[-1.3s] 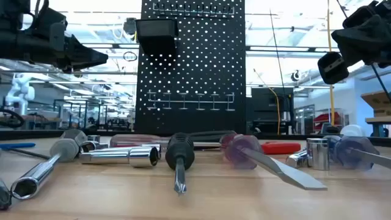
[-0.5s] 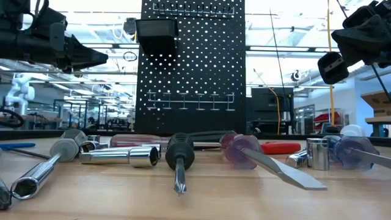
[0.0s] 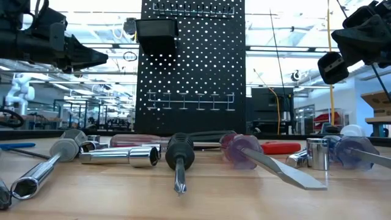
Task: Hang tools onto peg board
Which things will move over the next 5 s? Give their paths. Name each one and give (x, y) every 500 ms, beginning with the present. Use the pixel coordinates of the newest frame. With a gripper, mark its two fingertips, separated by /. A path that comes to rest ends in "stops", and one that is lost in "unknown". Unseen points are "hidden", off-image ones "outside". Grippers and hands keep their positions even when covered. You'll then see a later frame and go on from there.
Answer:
robot's left gripper: (107, 61)/(108, 59) (107, 61)/(108, 58) (107, 61)/(108, 58) (107, 61)/(108, 58) (107, 61)/(108, 58) (107, 61)/(108, 58) (107, 60)/(108, 57) (108, 47)/(106, 39) (112, 31)/(108, 23) (98, 40)/(91, 32) (101, 54)/(94, 46)
robot's right gripper: (332, 36)/(332, 36) (332, 36)/(332, 36) (332, 36)/(332, 36) (332, 36)/(332, 36) (333, 36)/(333, 36) (332, 36)/(332, 36) (305, 45)/(305, 45) (303, 19)/(303, 19) (267, 3)/(267, 3) (251, 8)/(249, 12) (248, 25)/(241, 36)

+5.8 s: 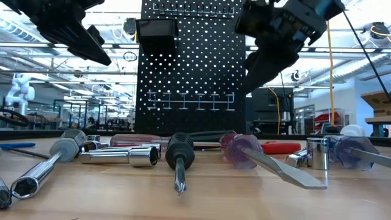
robot's left gripper: (110, 62)/(104, 57) (124, 52)/(121, 48) (117, 70)/(113, 67) (116, 70)/(112, 67) (117, 70)/(113, 67) (123, 92)/(121, 92) (125, 97)/(123, 96) (126, 91)/(124, 88) (126, 91)/(125, 88) (126, 91)/(125, 87) (122, 98)/(118, 96)
robot's right gripper: (244, 90)/(241, 94) (248, 94)/(245, 97) (235, 88)/(234, 92) (204, 98)/(203, 102) (173, 87)/(175, 90) (196, 115)/(199, 115) (201, 130)/(204, 129) (195, 124)/(199, 125) (199, 129)/(203, 129) (199, 128)/(201, 128) (207, 93)/(208, 95)

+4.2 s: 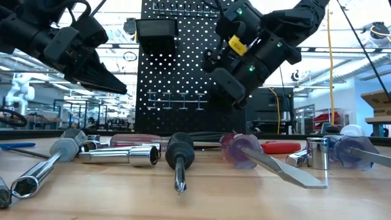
small chrome socket: hidden hidden hidden hidden hidden hidden (147, 131) (148, 64) hidden hidden hidden
robot's left gripper: (126, 91)/(125, 88) (124, 91)/(123, 86) (128, 102)/(125, 103) (141, 117)/(139, 119) (144, 135)/(142, 138) (146, 141)/(144, 144) (147, 140)/(147, 141) (154, 68)/(153, 65) outside outside (160, 13)/(161, 11)
robot's right gripper: (195, 125)/(198, 125) (205, 118)/(207, 118) (207, 92)/(209, 94) (210, 99)/(211, 100) (211, 101)/(212, 101) (211, 101)/(212, 101) (210, 100)/(211, 101) (216, 92)/(218, 93) (215, 84)/(216, 86) stops

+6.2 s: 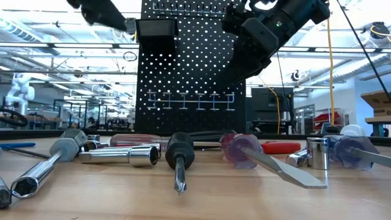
robot's left gripper: (126, 30)/(125, 23) (136, 64)/(135, 57) (162, 89)/(163, 89) (186, 108)/(189, 111) (199, 122)/(204, 126) (204, 125)/(209, 128) (201, 134)/(205, 138) (201, 138)/(204, 141) (201, 138)/(204, 141) (202, 139)/(204, 141) (210, 128)/(211, 128)
robot's right gripper: (217, 86)/(218, 88) (217, 86)/(218, 88) (217, 86)/(218, 88) (221, 90)/(222, 91) (222, 91)/(223, 92) stops

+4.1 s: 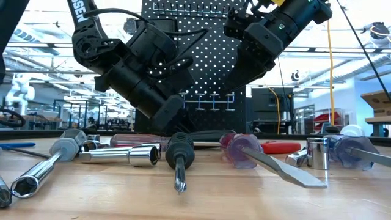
small chrome socket: hidden hidden hidden (193, 55) (169, 6) (159, 7) (161, 10) hidden hidden hidden hidden
robot's left gripper: (202, 138)/(204, 141) (202, 139)/(204, 141) (212, 118)/(213, 118) (196, 48)/(195, 45) outside (159, 5)/(161, 4) (159, 7)/(161, 6) (155, 8)/(162, 6) outside (124, 12)/outside (119, 87)/(113, 82)
robot's right gripper: (222, 92)/(223, 93) (222, 92)/(223, 93) (227, 96)/(228, 96) (232, 99)/(232, 99) (231, 98)/(231, 98) (228, 96)/(228, 96) (228, 96)/(228, 96) (227, 95)/(228, 96) (228, 96)/(228, 96) (225, 93)/(226, 94) (224, 91)/(225, 93)

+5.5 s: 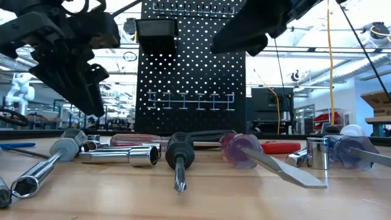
short chrome socket: (93, 141) (93, 141) (93, 141) (94, 141) (96, 141) (102, 140) hidden hidden (149, 2) (150, 8) hidden
gray-handled Phillips screwdriver: (1, 188) (1, 188) (1, 188) (7, 178) (11, 170) stops
robot's left gripper: (103, 115)/(94, 113) (107, 127)/(101, 127) (109, 125)/(103, 122) (101, 146)/(94, 148) (97, 148)/(89, 149) (105, 143)/(103, 144) (127, 54)/(125, 52) outside outside (149, 9)/(155, 3) outside
robot's right gripper: (213, 43)/(211, 51) (212, 40)/(211, 48) (214, 43)/(212, 51) (214, 43)/(213, 51) (215, 44)/(213, 52) (215, 44)/(213, 52) (214, 43)/(213, 53) (212, 46)/(212, 54) (210, 49)/(211, 57) (209, 50)/(211, 57) (228, 62)/(228, 69)

